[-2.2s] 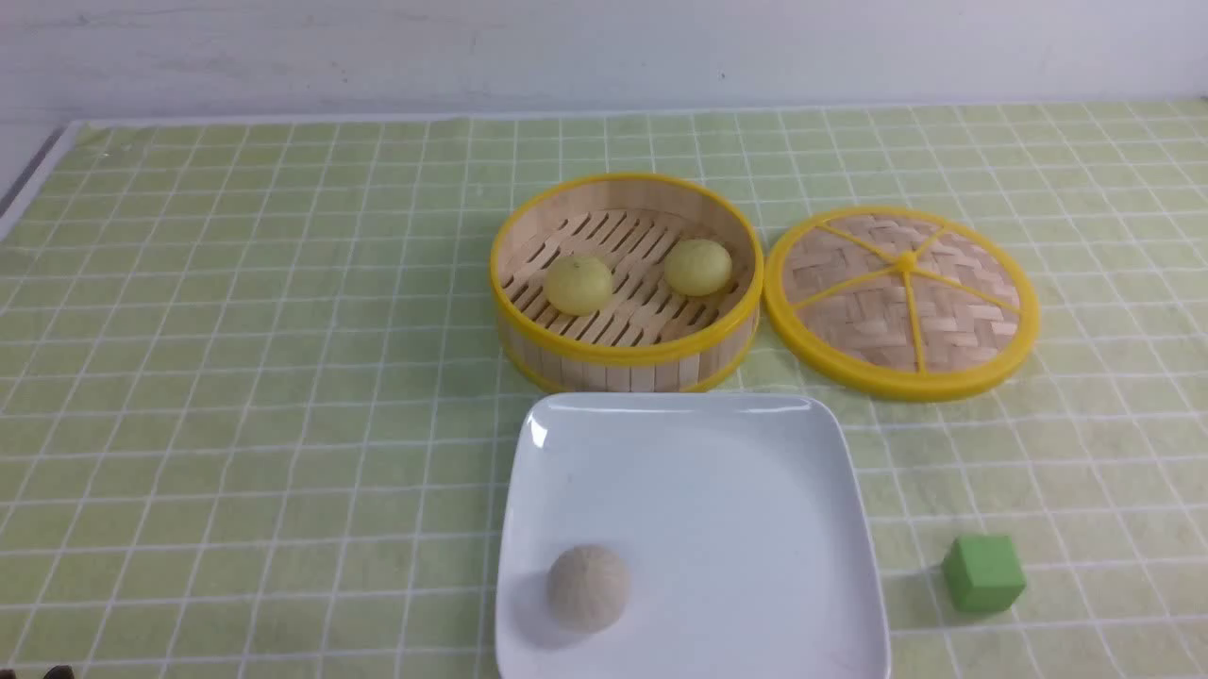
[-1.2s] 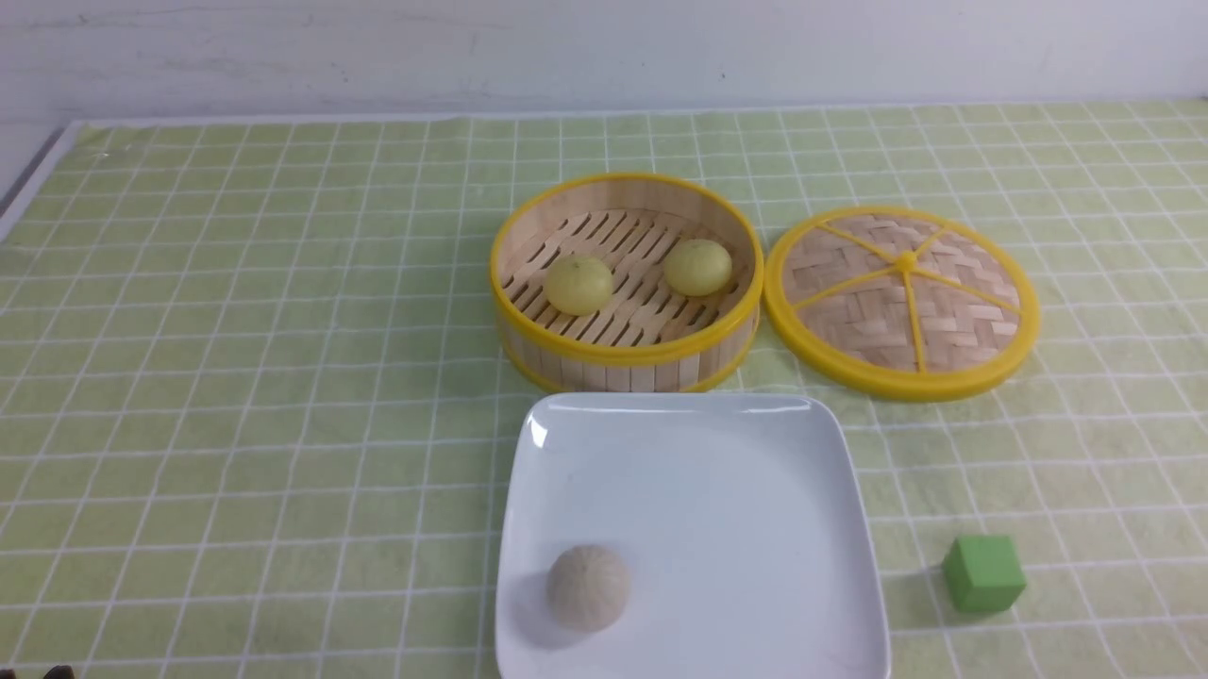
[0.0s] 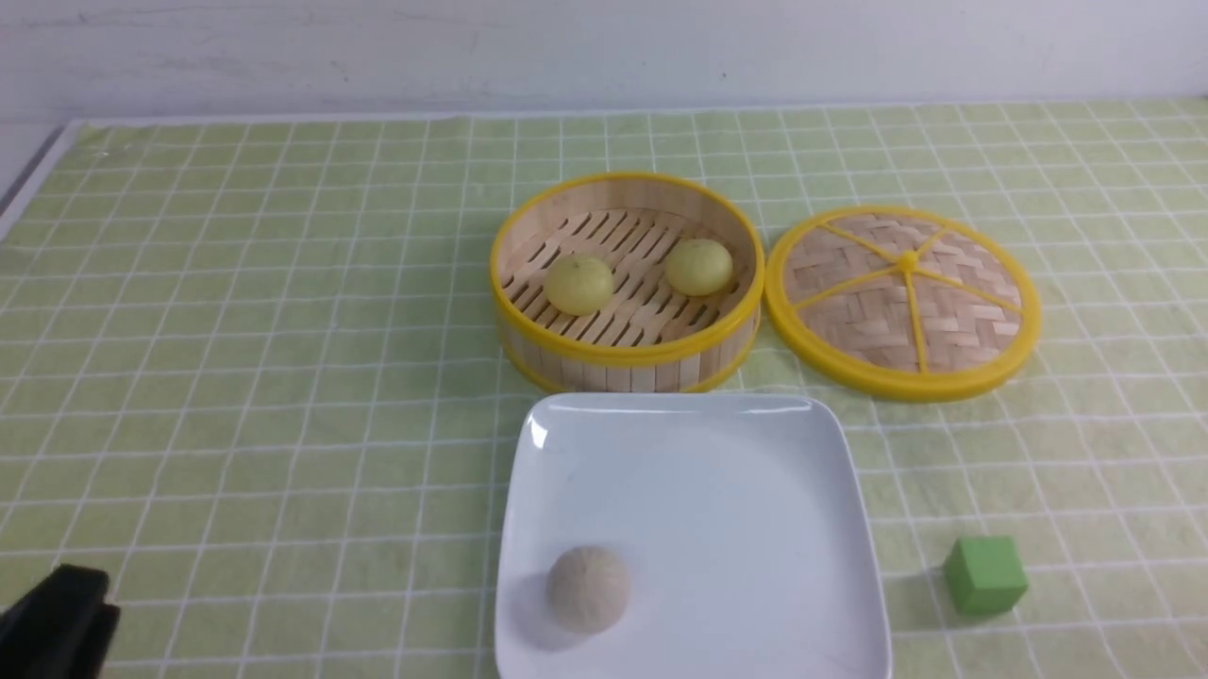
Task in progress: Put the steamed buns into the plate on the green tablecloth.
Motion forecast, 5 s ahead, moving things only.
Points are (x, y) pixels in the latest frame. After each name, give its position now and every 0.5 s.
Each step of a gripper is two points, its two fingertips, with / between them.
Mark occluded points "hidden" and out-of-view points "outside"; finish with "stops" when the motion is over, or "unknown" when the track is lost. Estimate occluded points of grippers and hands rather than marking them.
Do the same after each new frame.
yellow steamed bun: (698, 266) (698, 266) (698, 266) (698, 266) (697, 269) (741, 403) (760, 501) (759, 522) stops
yellow steamed bun: (578, 283) (578, 283) (578, 283) (578, 283) (578, 283) (578, 283) (578, 283) (578, 283) (578, 283) (578, 253) (578, 202)
robot's left gripper: (98, 612)/(87, 582) (192, 658)/(193, 658) (284, 635)/(286, 634) (271, 613)/(290, 606) (262, 610)/(295, 597) (255, 589)/(290, 575) (253, 575)/(287, 561) (279, 526)/(289, 522) (448, 306)/(454, 305) (542, 261)/(596, 268) (579, 240)/(581, 240)
robot's right gripper: outside outside (834, 442)/(854, 437) (695, 258)/(732, 246) (694, 270)/(707, 264) (787, 214)/(791, 213) (731, 512)/(778, 496) (1086, 311)/(1088, 310) outside outside outside

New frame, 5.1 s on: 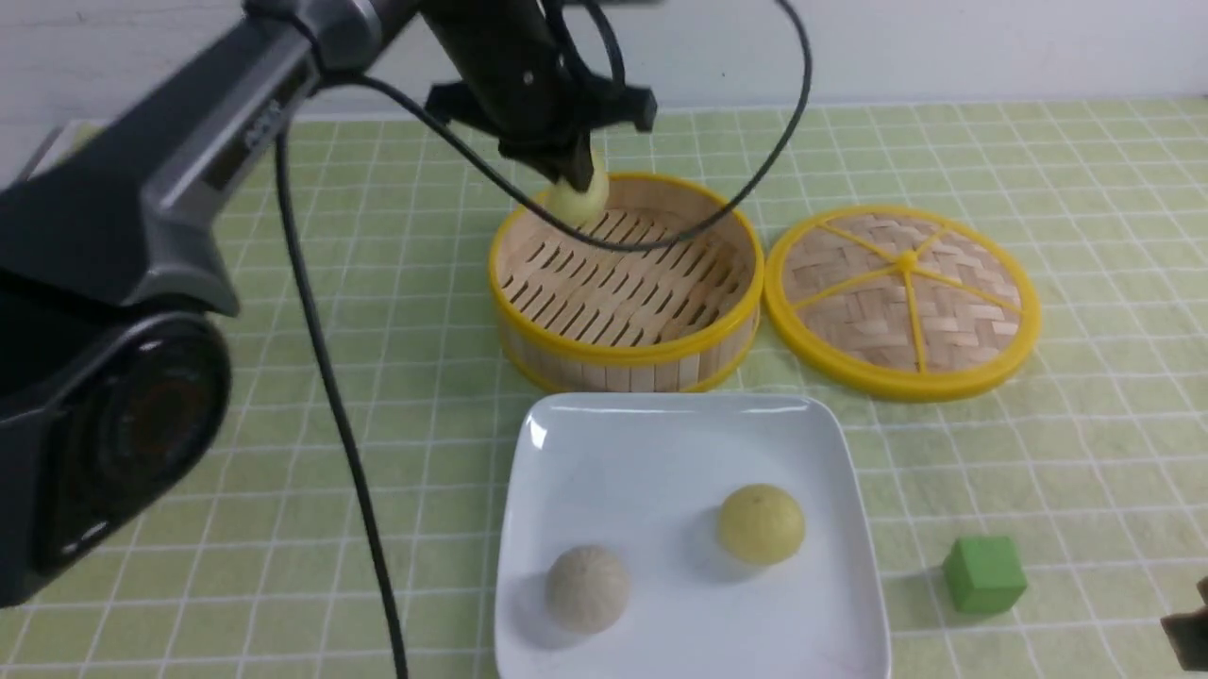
yellow steamed bun: (578, 192) (595, 447) (576, 493) (558, 488) stops
robot's left gripper: (577, 173)/(580, 173) (573, 465)/(597, 464) (543, 442)/(605, 446) (555, 428)/(559, 428) (519, 380)/(522, 380) (264, 182)/(265, 182) (42, 511)/(43, 511) (175, 616)/(177, 616) (48, 642)/(52, 642) outside outside

